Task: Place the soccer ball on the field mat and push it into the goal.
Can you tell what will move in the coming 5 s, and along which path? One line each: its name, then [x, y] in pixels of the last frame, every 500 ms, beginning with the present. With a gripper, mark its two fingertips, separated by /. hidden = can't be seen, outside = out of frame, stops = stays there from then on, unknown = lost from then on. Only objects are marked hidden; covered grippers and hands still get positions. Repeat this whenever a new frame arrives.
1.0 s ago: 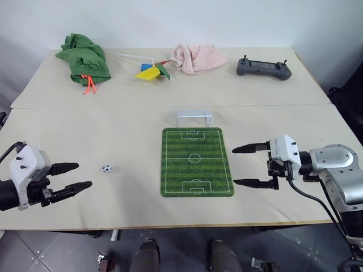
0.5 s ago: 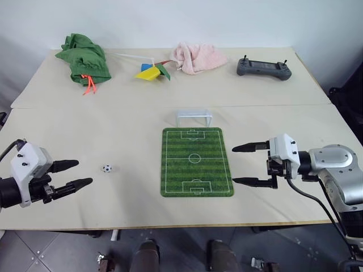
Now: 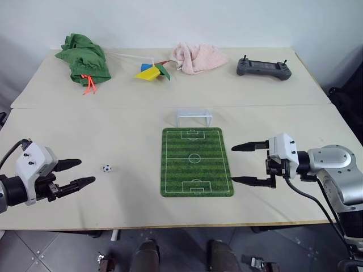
small soccer ball: [107, 169] [107, 169] [107, 168] [108, 168] [108, 168] [112, 166] [133, 157] [175, 170] [195, 177] [197, 187] [201, 185]
left gripper: [82, 162]/[96, 178] [94, 164]/[108, 178] [101, 161]/[114, 173] [105, 158]/[118, 170] [108, 160]/[118, 170] [113, 163]/[119, 169] [135, 153]/[139, 163] [179, 165]/[178, 178] [200, 173]/[197, 184] [202, 183]/[199, 194] [205, 181]/[203, 192]
right gripper: [231, 149]/[231, 178] [230, 148]/[229, 177] [230, 148]/[229, 177] [231, 147]/[229, 177] [231, 148]/[229, 178] [232, 150]/[230, 180] [234, 155]/[234, 186] [248, 165]/[248, 197] [252, 166]/[250, 198] [250, 161]/[247, 193] [248, 158]/[244, 190]

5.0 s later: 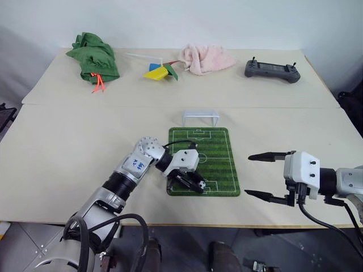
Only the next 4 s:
small soccer ball: [201, 185] [193, 185] [190, 182] [191, 182] [191, 182] [191, 182] [191, 182] [191, 182] [193, 173]
left gripper: [205, 181]/[203, 192] [206, 177]/[200, 198] [205, 171]/[201, 193] [206, 167]/[202, 190] [204, 157]/[201, 180] [191, 185]/[189, 190] [191, 187]/[190, 192] [192, 190]/[191, 194] [196, 180]/[196, 184]

